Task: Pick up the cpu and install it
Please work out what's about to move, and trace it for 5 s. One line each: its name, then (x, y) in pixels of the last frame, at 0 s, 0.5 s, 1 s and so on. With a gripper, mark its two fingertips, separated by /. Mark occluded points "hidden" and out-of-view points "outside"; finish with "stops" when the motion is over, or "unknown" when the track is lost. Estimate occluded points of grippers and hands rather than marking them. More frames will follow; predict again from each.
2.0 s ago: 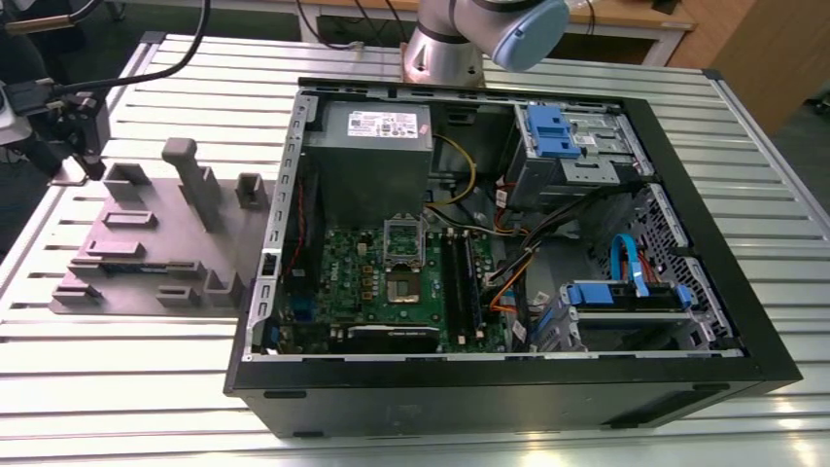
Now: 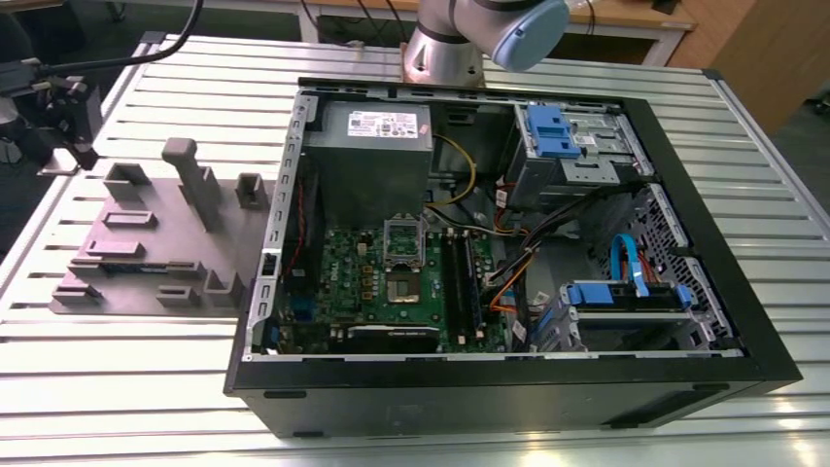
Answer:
square silver CPU: (58, 161) (55, 157) (52, 153) (50, 149) (47, 146) (43, 142) (39, 138) (35, 134) (31, 129) (28, 125) (24, 120)
gripper: (93, 171)/(55, 169) (90, 167)/(51, 165) (87, 163)/(48, 162) (84, 159)/(45, 158) (81, 155)/(41, 153) (78, 151)/(38, 150) (76, 148)/(35, 146) (73, 144)/(31, 142) (69, 139)/(27, 137) (65, 134)/(23, 132) (62, 130)/(19, 128)

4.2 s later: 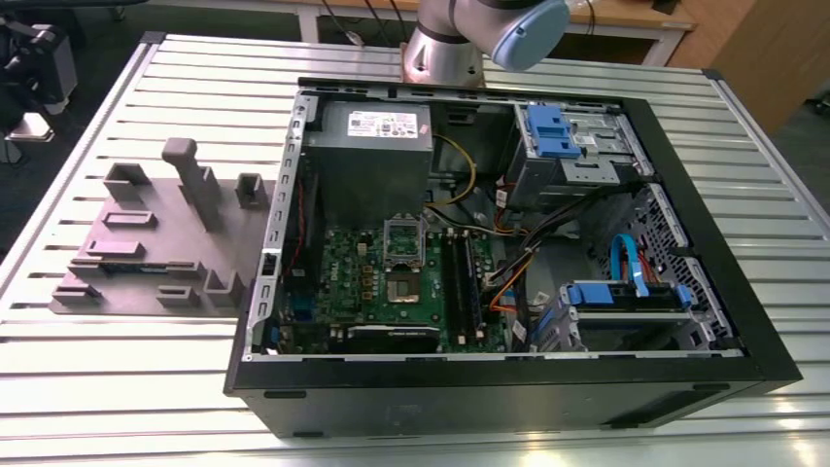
square silver CPU: (30, 127) (27, 123) (22, 117) (18, 112) (14, 106) (10, 101) (7, 97) (5, 93) (5, 93) (8, 93) (12, 93)
gripper: (68, 137)/(25, 135) (64, 132)/(21, 130) (61, 128)/(18, 126) (57, 122)/(13, 120) (52, 117)/(8, 115) (49, 112)/(4, 110) (46, 108)/(1, 106) (43, 105)/outside (43, 104)/outside (46, 105)/(1, 102) (51, 105)/(5, 103)

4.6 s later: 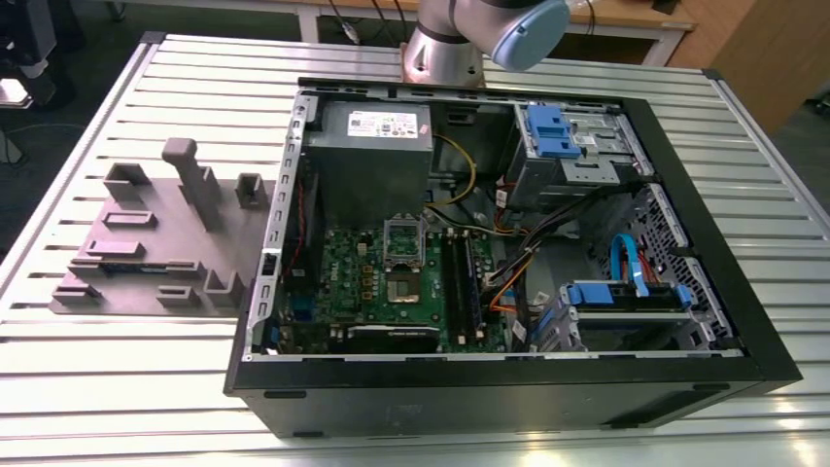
square silver CPU: (9, 93) (13, 93) (17, 93) (20, 93) (24, 94) (28, 94) (32, 95) (36, 95) (42, 95) (47, 95) (53, 96)
gripper: (47, 105)/(2, 102) (52, 105)/(6, 103) (55, 105)/(10, 103) (59, 105)/(14, 103) (61, 105)/(16, 103) (65, 105)/(20, 103) (69, 105)/(24, 103) (74, 105)/(29, 103) (79, 105)/(34, 103) (84, 106)/(40, 103) (90, 106)/(45, 104)

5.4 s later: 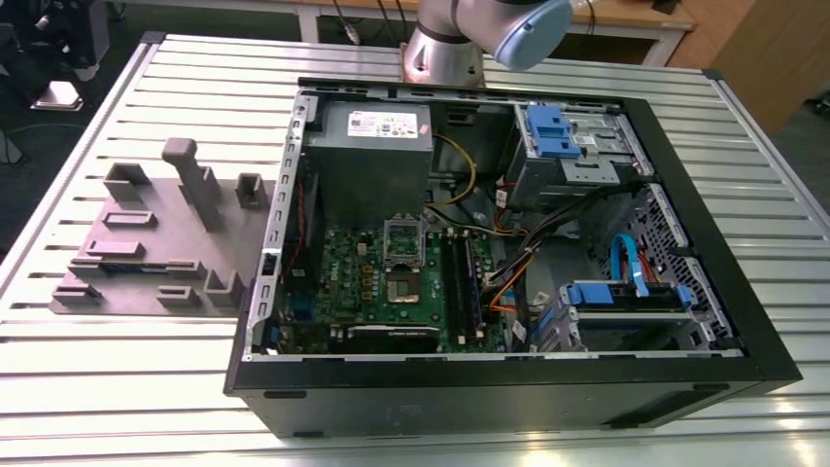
square silver CPU: (58, 96) (65, 96) (70, 96) (75, 96) (78, 96) (81, 96) (84, 96) (89, 97) (95, 97) (101, 97) (106, 97)
gripper: (95, 106)/(50, 104) (101, 106)/(56, 104) (107, 106)/(62, 104) (110, 106)/(66, 104) (113, 106)/(69, 104) (116, 106)/(71, 104) (119, 107)/(75, 104) (124, 107)/(79, 105) (129, 107)/(84, 105) (135, 107)/(91, 105) (142, 107)/(97, 105)

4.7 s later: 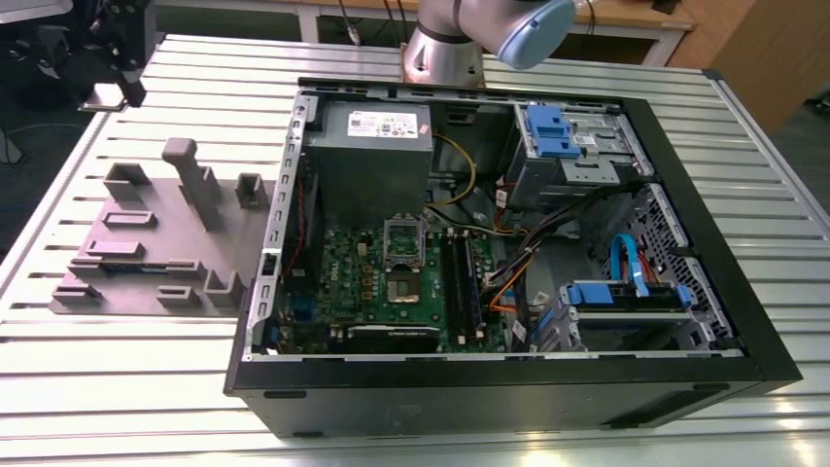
square silver CPU: (104, 97) (108, 97) (113, 97) (117, 97) (122, 97) (127, 97) (131, 97) (135, 98) (140, 99) (144, 99) (147, 99)
gripper: (138, 107)/(94, 105) (143, 107)/(99, 105) (147, 107)/(103, 105) (150, 107)/(106, 105) (154, 108)/(110, 105) (158, 108)/(114, 106) (163, 108)/(119, 106) (167, 108)/(123, 106) (171, 108)/(127, 106) (175, 108)/(132, 106) (179, 108)/(135, 106)

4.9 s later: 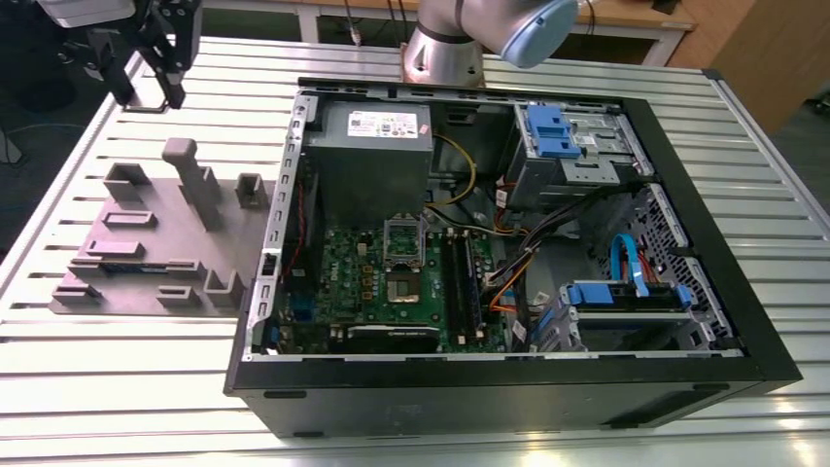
square silver CPU: (147, 99) (151, 99) (155, 99) (161, 99) (167, 100) (172, 100) (178, 100) (183, 100) (188, 100) (195, 100) (201, 100)
gripper: (178, 108)/(135, 106) (182, 108)/(138, 106) (187, 108)/(144, 106) (193, 109)/(150, 107) (198, 109)/(155, 107) (202, 109)/(159, 107) (206, 109)/(163, 107) (212, 109)/(169, 107) (218, 109)/(175, 107) (224, 109)/(181, 107) (230, 110)/(188, 108)

